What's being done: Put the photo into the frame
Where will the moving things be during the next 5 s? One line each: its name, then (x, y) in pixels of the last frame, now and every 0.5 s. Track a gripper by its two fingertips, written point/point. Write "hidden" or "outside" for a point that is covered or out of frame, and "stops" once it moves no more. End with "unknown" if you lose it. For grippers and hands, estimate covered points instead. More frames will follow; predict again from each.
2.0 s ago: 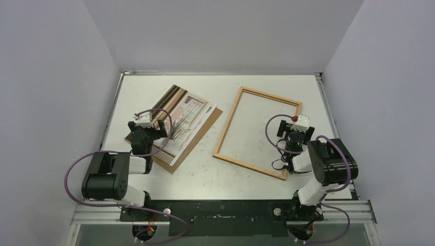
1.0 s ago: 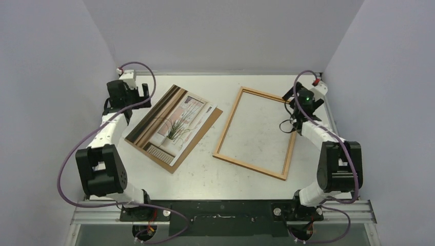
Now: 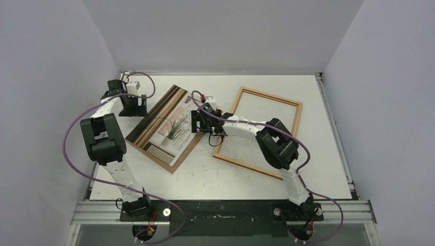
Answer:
robot's left gripper: (132, 115)/(147, 115) (134, 113)/(149, 112) (138, 122)/(151, 122) (141, 132)/(150, 131) (144, 135)/(151, 133) stops
robot's right gripper: (193, 128)/(210, 127) (197, 124)/(214, 126) (198, 112)/(214, 115) (200, 119)/(216, 121) (196, 154)/(213, 152) (193, 173)/(208, 170) (187, 173)/(201, 171) (186, 169)/(200, 170) (183, 163)/(195, 163) (185, 165)/(195, 165) (192, 165)/(196, 165)

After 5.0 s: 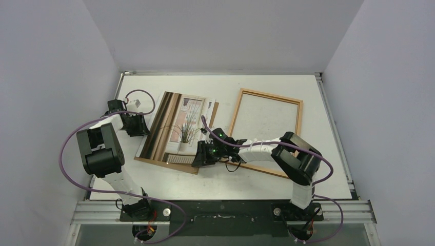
plant photo print: (177, 127) (175, 125) (173, 118) (181, 125) (182, 125) (183, 126) (180, 119) (170, 114) (155, 110) (151, 113) (152, 113)
clear plastic sheet: (177, 128) (175, 126) (174, 120) (181, 126) (182, 127) (183, 128) (181, 122) (184, 118) (191, 115) (222, 110) (250, 120)
robot's left gripper: (145, 134)/(150, 133) (146, 136)/(151, 134) (147, 132)/(152, 131) (153, 136)/(158, 135) (154, 136)/(158, 135) (154, 136)/(159, 135) (154, 136)/(159, 135) (158, 130)/(163, 129) (159, 137)/(162, 136) (158, 137)/(162, 137) (166, 137)/(170, 137)
robot's right gripper: (192, 165)/(196, 165) (192, 161)/(194, 161) (191, 149)/(193, 149) (197, 150)/(201, 150) (199, 152)/(205, 152) (198, 154)/(203, 154) (197, 145)/(200, 145) (199, 136)/(203, 135) (213, 137)/(214, 137) (240, 121)/(242, 121) (275, 133)/(277, 134)

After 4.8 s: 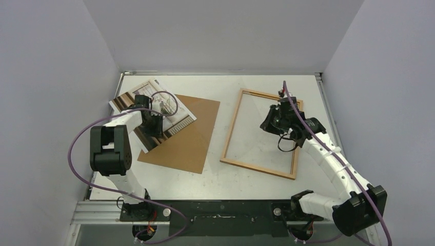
clear plastic sheet: (243, 113) (258, 127) (262, 133) (262, 133) (263, 132) (264, 132) (264, 132) (264, 132) (264, 131) stops
robot's left gripper: (160, 136)/(163, 137) (177, 136)/(182, 137) (202, 132)/(209, 134) (213, 136)/(221, 139) (214, 138)/(221, 139) (215, 135)/(216, 135) (210, 134)/(211, 135) (209, 134)/(210, 134) (205, 134)/(211, 133) (197, 128)/(210, 127) (210, 129)/(223, 132)
robot's right gripper: (261, 126)/(263, 127) (284, 145)/(285, 146) (286, 155)/(287, 156) (278, 159)/(280, 160) (273, 159)/(275, 161) (264, 153)/(278, 163) (269, 132)/(285, 143) (256, 129)/(268, 138) (257, 128)/(258, 129) (267, 128)/(268, 129) (284, 133)/(285, 134)

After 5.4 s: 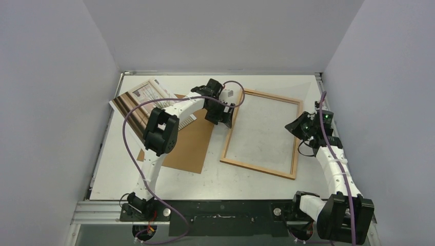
brown backing board: (181, 131) (181, 131) (179, 131) (173, 132) (161, 132) stops
wooden picture frame: (264, 132) (264, 132) (261, 132) (246, 133) (237, 133) (237, 133) (235, 132) (232, 131) stops
clear plastic sheet: (266, 126) (266, 126) (262, 126) (248, 126) (239, 121) (238, 111) (228, 108) (228, 118) (230, 127) stops
robot's left gripper: (218, 124)/(231, 127) (224, 122)/(236, 125) (223, 122)/(230, 125) (207, 127)/(213, 129) (196, 127)/(209, 130) (187, 117)/(196, 118) (178, 122)/(186, 122) (178, 125)/(187, 125) (186, 131)/(191, 132) stops
robot's right gripper: (286, 127)/(287, 127) (285, 128)/(286, 129) (281, 128)/(282, 129) (266, 128)/(267, 129) (257, 122)/(258, 123) (254, 107)/(255, 108) (241, 101)/(242, 102) (246, 115)/(247, 116) (252, 126)/(253, 127) (250, 124)/(251, 124) (248, 123)/(248, 124)

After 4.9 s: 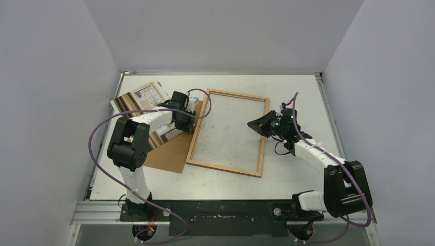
robot's right gripper: (248, 123)/(249, 124) (245, 120)/(246, 121) (244, 120)/(245, 120) (244, 122)/(244, 122) (244, 125)/(245, 126) (245, 126)/(246, 127) (244, 121)/(244, 121) (243, 123)/(244, 125) (236, 122)/(250, 129) (236, 127)/(254, 130) (238, 128)/(256, 129)

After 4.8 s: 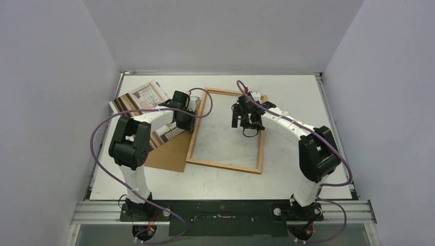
clear plastic sheet: (230, 128) (230, 128) (230, 128) (230, 126) (226, 117) (225, 116) (224, 116) (224, 116) stops
robot's right gripper: (236, 126)/(255, 128) (239, 128)/(257, 129) (240, 128)/(259, 128) (239, 131)/(257, 133) (240, 114)/(241, 114) (238, 111)/(239, 111) (237, 110)/(238, 111) (239, 113)/(239, 114) (238, 112)/(239, 113) (237, 112)/(238, 113) (240, 115)/(242, 116)

